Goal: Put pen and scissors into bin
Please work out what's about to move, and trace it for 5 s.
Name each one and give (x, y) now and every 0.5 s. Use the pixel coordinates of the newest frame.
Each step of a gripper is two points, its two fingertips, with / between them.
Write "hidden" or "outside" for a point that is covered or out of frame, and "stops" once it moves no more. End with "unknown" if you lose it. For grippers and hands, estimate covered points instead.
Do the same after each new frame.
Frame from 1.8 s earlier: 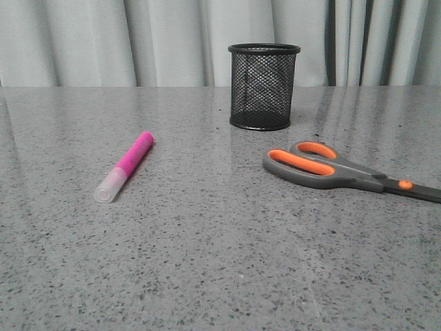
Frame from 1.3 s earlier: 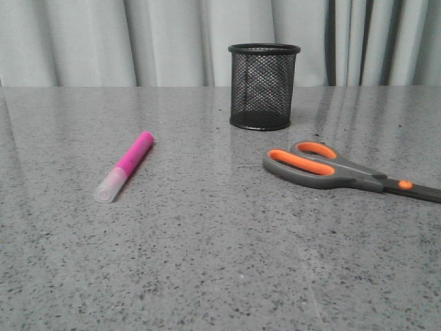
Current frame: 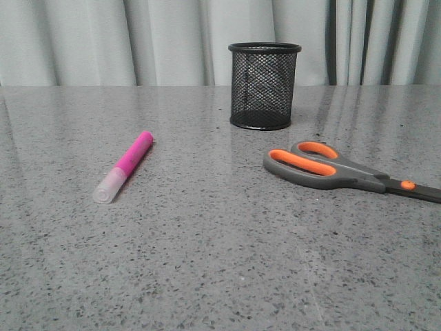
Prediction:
pink pen: (125, 166) (125, 166) (125, 166) (125, 166) (125, 166) (125, 166) (123, 164) (152, 90) hidden hidden hidden
robot's left gripper: outside outside outside outside/(5, 51) (104, 111)/(129, 115) (131, 143)/(155, 151) (135, 155)/(154, 162) (152, 114)/(158, 117) outside outside (301, 10)/(310, 10)

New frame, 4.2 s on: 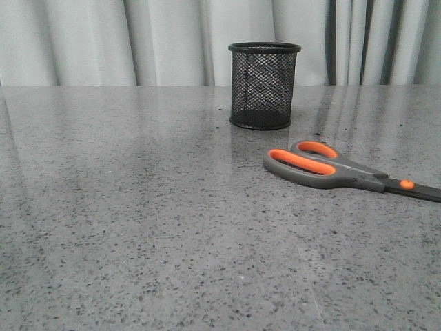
grey and orange scissors: (351, 173) (351, 173) (351, 173) (351, 173) (351, 173) (351, 173) (351, 173) (351, 174) (351, 174) (348, 36) hidden
robot's left gripper: outside outside (294, 10)/(317, 10) outside outside outside stops
robot's right gripper: outside outside outside outside outside (408, 177)/(440, 159) (356, 157)/(382, 140) (346, 197)/(362, 173) (356, 188)/(361, 179) outside outside

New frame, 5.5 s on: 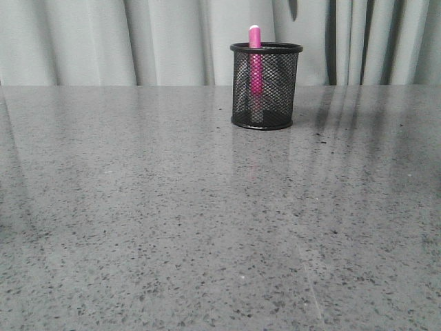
grey and orange scissors: (291, 3) (267, 11) (265, 39) (264, 47) (263, 53) stops
robot's right gripper: outside outside (249, 23)/(264, 22) (247, 25)/(267, 24) outside outside outside stops

